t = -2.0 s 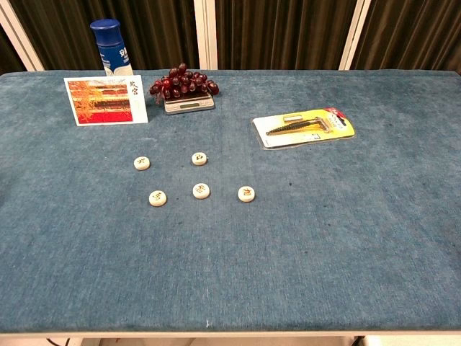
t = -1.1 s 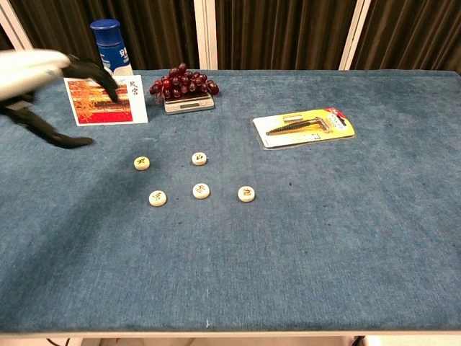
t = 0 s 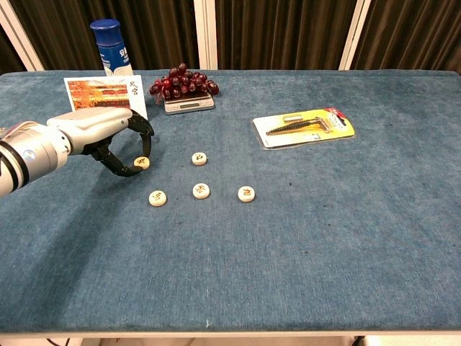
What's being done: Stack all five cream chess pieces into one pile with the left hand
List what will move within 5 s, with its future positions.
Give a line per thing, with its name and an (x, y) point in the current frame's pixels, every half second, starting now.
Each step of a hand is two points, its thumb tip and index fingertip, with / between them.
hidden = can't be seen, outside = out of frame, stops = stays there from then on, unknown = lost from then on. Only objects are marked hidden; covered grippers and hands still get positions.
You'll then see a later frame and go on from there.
cream chess piece with black character: (142, 163) (149, 151) (193, 146) (199, 151) stops
left robot hand: (140, 169)/(146, 155) (148, 158)/(153, 143) (193, 152)/(197, 139) (200, 156)/(203, 143) (197, 159)/(201, 146) (199, 159)/(202, 146) (197, 159)/(205, 145) (184, 163)/(196, 138) (162, 192)/(176, 165) (153, 207)/(166, 185) (154, 207)/(162, 190)

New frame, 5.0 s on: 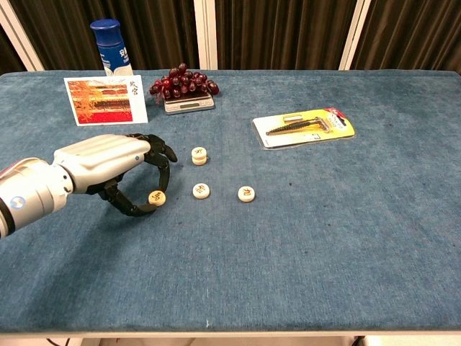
cream chess piece with black character: (157, 198) (166, 166) (202, 138) (200, 144) (200, 148) (199, 149) (199, 149) (199, 149) hidden hidden (199, 149)
cream chess piece with red character: (201, 191) (201, 191) (201, 191) (201, 191) (201, 191) (201, 191) (201, 191) (201, 191) (201, 191) (203, 182) (207, 146)
left robot hand: (154, 207)/(162, 190) (164, 175)/(171, 157) (202, 145)/(205, 130) (201, 151)/(204, 137) (200, 153)/(203, 141) (202, 155)/(206, 143) (207, 154)/(215, 138) (207, 196)/(220, 174) (199, 200)/(211, 180) (200, 189)/(208, 174) (206, 151)/(212, 138)

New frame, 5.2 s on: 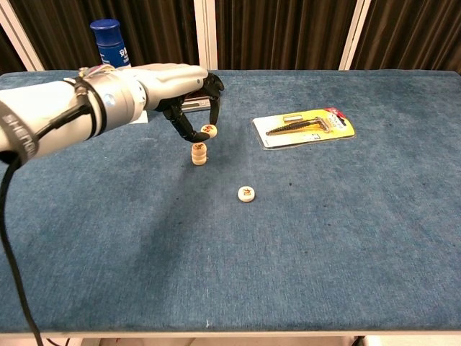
cream chess piece with red character: (209, 131) (205, 137) (202, 142) (199, 143) (201, 144) (201, 144) hidden hidden hidden hidden (201, 144)
cream chess piece with red character: (246, 194) (246, 194) (246, 194) (246, 194) (246, 194) (246, 194) (246, 194) (246, 194) (246, 194) (242, 180) (220, 145)
left robot hand: (208, 136)/(213, 123) (205, 141)/(208, 129) (202, 146)/(204, 135) (200, 147)/(202, 135) (202, 148)/(206, 134) (219, 163)/(225, 147) (239, 192)/(247, 174) (240, 200)/(246, 185) (245, 205)/(253, 187) (240, 188)/(247, 172) (219, 152)/(224, 137)

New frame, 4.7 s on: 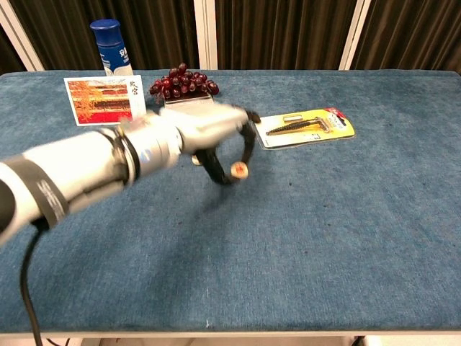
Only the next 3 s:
cream chess piece with red character: (239, 170) (207, 128) (202, 134) (200, 138) stops
left robot hand: (237, 179)/(244, 162) (207, 134)/(210, 120) (202, 140)/(206, 127) (200, 143)/(204, 131) (197, 140)/(204, 126) (158, 125)/(170, 99) (36, 113)/(52, 73)

